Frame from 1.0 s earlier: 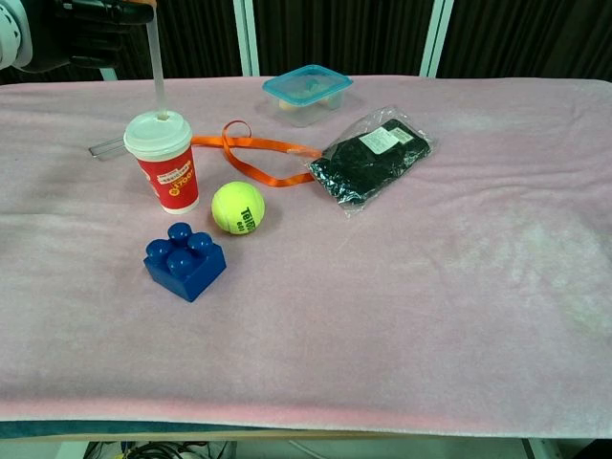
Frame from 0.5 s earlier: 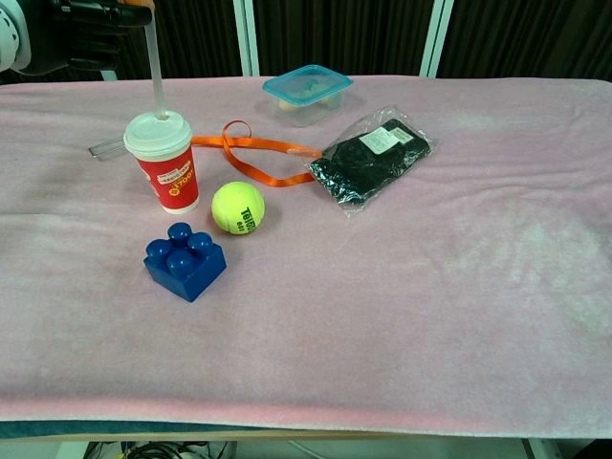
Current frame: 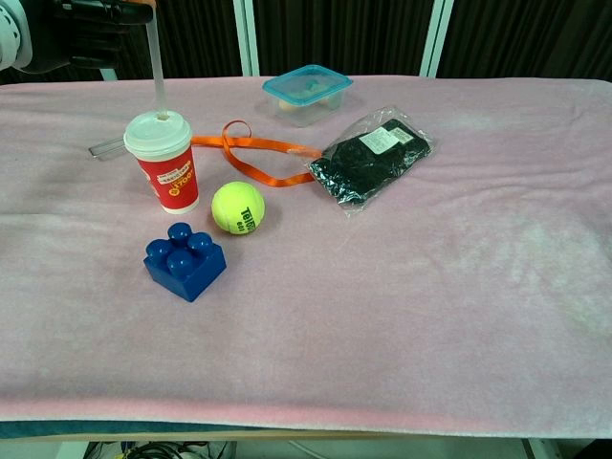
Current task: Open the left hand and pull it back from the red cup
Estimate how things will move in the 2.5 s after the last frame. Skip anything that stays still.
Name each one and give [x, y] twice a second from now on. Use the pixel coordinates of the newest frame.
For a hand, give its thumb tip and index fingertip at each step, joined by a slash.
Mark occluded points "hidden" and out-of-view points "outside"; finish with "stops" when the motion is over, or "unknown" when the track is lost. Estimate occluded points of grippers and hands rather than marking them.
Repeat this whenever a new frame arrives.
translucent plastic straw: [157, 63] [158, 67] [160, 76] [166, 131] stops
black robot hand with orange thumb: [153, 4]/[149, 13] [155, 9]/[151, 18] [155, 14]/[157, 25] [151, 15]/[153, 27] [145, 10]/[147, 22] outside

